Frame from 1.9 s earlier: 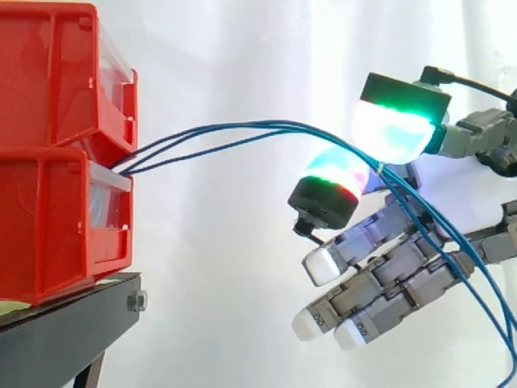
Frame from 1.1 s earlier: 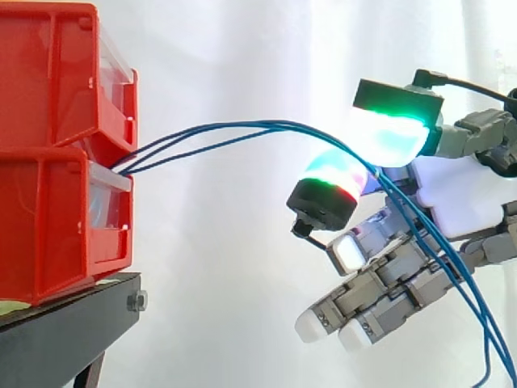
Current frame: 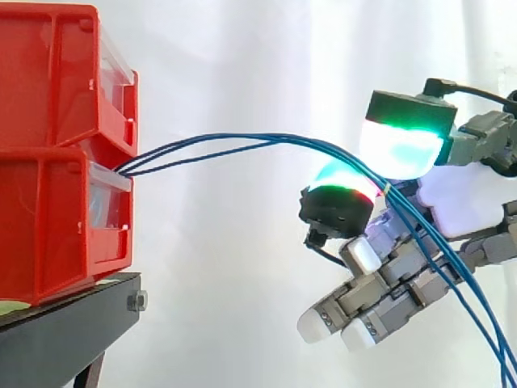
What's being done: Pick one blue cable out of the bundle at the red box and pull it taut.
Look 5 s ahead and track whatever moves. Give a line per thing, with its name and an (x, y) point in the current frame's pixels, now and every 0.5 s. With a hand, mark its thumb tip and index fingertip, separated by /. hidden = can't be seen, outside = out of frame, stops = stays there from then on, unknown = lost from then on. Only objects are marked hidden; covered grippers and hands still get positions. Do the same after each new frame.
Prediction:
blue cable: (364, 168) (364, 167) (364, 167) (342, 170) (324, 164) (325, 162) (331, 167) (336, 170) (339, 169) (338, 165) (341, 171)
blue cable: (363, 172) (362, 173) (361, 172) (339, 176) (321, 171) (325, 170) (336, 175) (344, 177) (346, 176) (345, 173) (346, 177)
blue cable with tape marker: (364, 171) (363, 171) (363, 171) (341, 172) (323, 166) (326, 165) (334, 171) (340, 173) (342, 172) (341, 169) (343, 174)
five-fingered robot hand: (377, 164)/(348, 165) (380, 168)/(349, 166) (380, 168)/(348, 166) (360, 173)/(333, 170) (337, 162)/(314, 156) (328, 152)/(306, 149) (323, 152)/(304, 154) (317, 151)/(305, 159) (310, 146)/(306, 160) (311, 121)/(308, 159) (315, 123)/(308, 159)

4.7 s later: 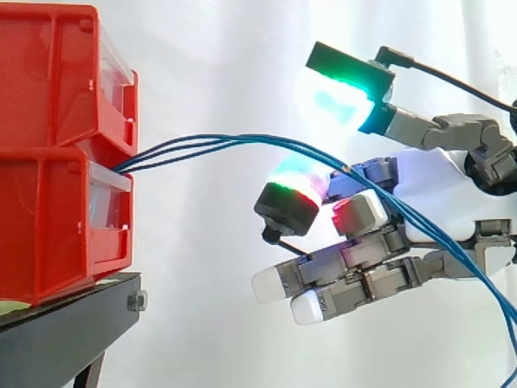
blue cable: (338, 163) (343, 175) (349, 188) (332, 178) (323, 173) (324, 172) (322, 175) (319, 182) (320, 188) (335, 200) (346, 221)
blue cable: (345, 171) (346, 181) (347, 190) (336, 183) (279, 210) (204, 258) (206, 259) (206, 260) (202, 259) (195, 260) (186, 261)
blue cable with tape marker: (341, 167) (345, 178) (348, 188) (337, 181) (286, 206) (223, 250) (228, 250) (225, 251) (217, 251) (209, 252) (202, 254)
five-fingered robot hand: (311, 112)/(309, 158) (318, 131)/(308, 160) (325, 151)/(307, 161) (314, 158)/(303, 174) (308, 157)/(300, 182) (310, 150)/(299, 181) (315, 156)/(299, 182) (317, 169)/(300, 184) (313, 177)/(301, 185) (314, 180)/(304, 188) (320, 196)/(310, 203)

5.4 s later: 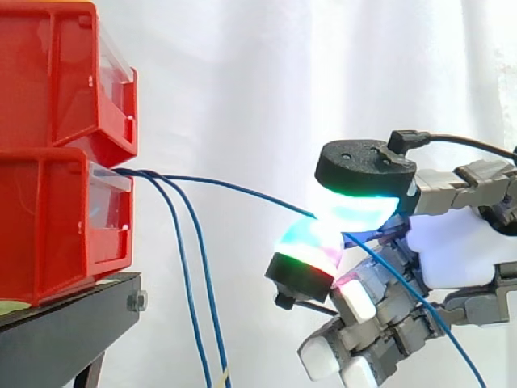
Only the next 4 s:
blue cable: (334, 227) (368, 192) (333, 181) (335, 188) stops
blue cable with tape marker: (203, 255) (212, 248) (206, 255) (215, 255) stops
five-fingered robot hand: (331, 217)/(318, 224) (348, 168)/(334, 175) (395, 188)/(382, 196) (401, 198)/(388, 205) stops

